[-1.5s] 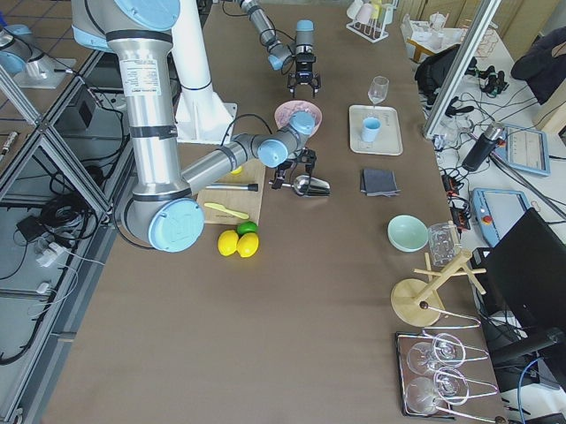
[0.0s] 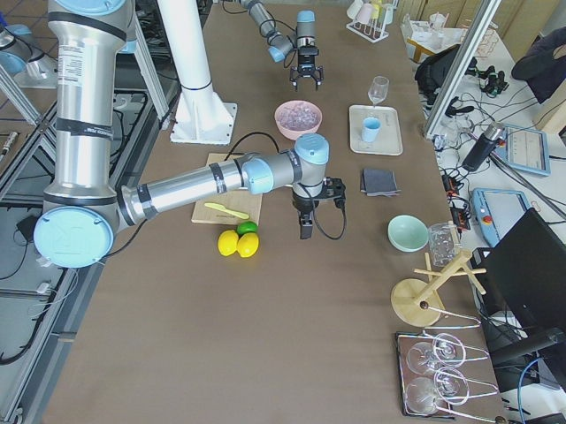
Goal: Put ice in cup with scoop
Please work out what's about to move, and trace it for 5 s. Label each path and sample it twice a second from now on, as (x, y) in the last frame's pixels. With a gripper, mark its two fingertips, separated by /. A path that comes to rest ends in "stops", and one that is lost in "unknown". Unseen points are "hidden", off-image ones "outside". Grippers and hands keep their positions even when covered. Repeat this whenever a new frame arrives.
robot's left gripper: (316, 92)/(297, 92) (316, 88)/(297, 89) (318, 75)/(300, 77) (328, 46)/(312, 51) (327, 13)/(317, 19) outside/(313, 2) outside outside stops
robot's right gripper: (300, 218)/(304, 242) (301, 250)/(307, 278) (299, 262)/(303, 291) (299, 267)/(303, 296) (299, 268)/(303, 297) (299, 268)/(302, 297) (298, 268)/(301, 297) stops

